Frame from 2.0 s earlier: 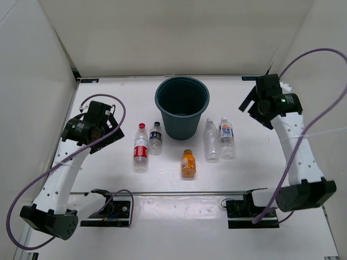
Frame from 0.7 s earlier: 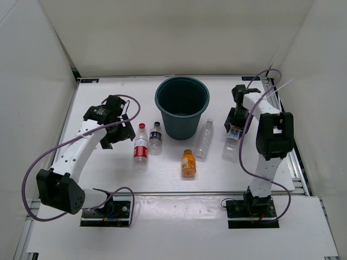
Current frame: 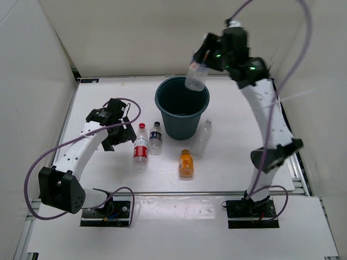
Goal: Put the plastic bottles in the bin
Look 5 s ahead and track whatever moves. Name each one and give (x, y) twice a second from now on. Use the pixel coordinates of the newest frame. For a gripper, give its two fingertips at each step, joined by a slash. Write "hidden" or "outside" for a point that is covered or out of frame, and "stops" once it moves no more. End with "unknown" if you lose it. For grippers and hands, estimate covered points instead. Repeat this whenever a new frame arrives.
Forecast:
clear bottle with blue and orange label: (198, 68) (182, 114) (181, 114) (181, 114) (181, 114) hidden hidden hidden hidden hidden hidden
bottle with red cap and label: (140, 148) (140, 148) (140, 146) (134, 131) (148, 61) (182, 97) (179, 106) stops
clear unlabelled bottle: (202, 139) (201, 139) (201, 139) (201, 139) (201, 139) (201, 139) (201, 139) (208, 139) (223, 110) (203, 63) (183, 93)
robot's left gripper: (114, 149)/(132, 142) (122, 145)/(139, 139) (130, 146)/(147, 142) (129, 133)/(140, 129) (148, 52)/(160, 46) (159, 79)/(178, 76) (115, 103)/(135, 96) (104, 119)/(124, 110) (112, 139)/(130, 129) (122, 144)/(139, 135) (128, 134)/(145, 127)
robot's right gripper: (195, 56)/(209, 61) (198, 61)/(219, 66) (202, 69)/(224, 73) (203, 74)/(225, 77) (220, 85)/(239, 95) (223, 109)/(238, 121) (200, 122)/(214, 133) (200, 138)/(210, 145) (227, 93)/(237, 102) (196, 55)/(210, 58) (191, 77)/(213, 77)

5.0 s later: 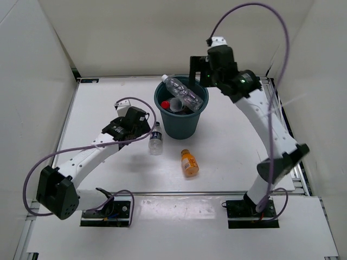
clear unlabelled bottle: (183, 93) (183, 92) (184, 90) (184, 89) (184, 90) (185, 90) (182, 86) (181, 86) (179, 84) stops
small bottle with dark blue label: (156, 139) (153, 139) (150, 139) (145, 122) (167, 57) (183, 96) (189, 101) (190, 102) (188, 100) stops
orange juice bottle: (189, 163) (190, 163) (191, 162) (191, 162) (191, 162) (191, 162) (191, 162) (192, 162) (191, 155) (196, 147) (194, 108)
robot's left gripper: (127, 134)/(145, 127) (140, 134)/(156, 130) (152, 139)/(162, 137) (140, 125)/(151, 122) (167, 61)/(179, 61) (174, 79)/(194, 81) (116, 82)/(137, 75) (95, 125)/(113, 114) (91, 134)/(108, 122) (91, 140)/(108, 128) (92, 142)/(109, 130)
robot's right gripper: (190, 78)/(211, 78) (199, 89)/(221, 88) (202, 96)/(225, 94) (207, 97)/(229, 98) (216, 98)/(236, 104) (222, 106)/(242, 113) (206, 132)/(223, 136) (190, 163)/(205, 160) (188, 159)/(199, 157) (195, 164)/(207, 162) (188, 109)/(201, 106)

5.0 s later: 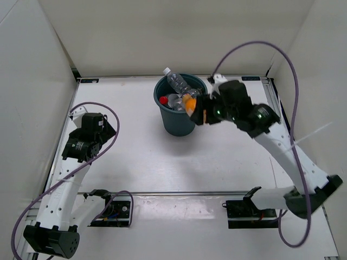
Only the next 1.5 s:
orange juice bottle: (195, 109) (187, 101) (186, 94) (190, 90)
robot's right gripper: (191, 118)/(204, 115) (175, 89)/(188, 88) (183, 93)/(202, 91) (217, 98)/(234, 106)

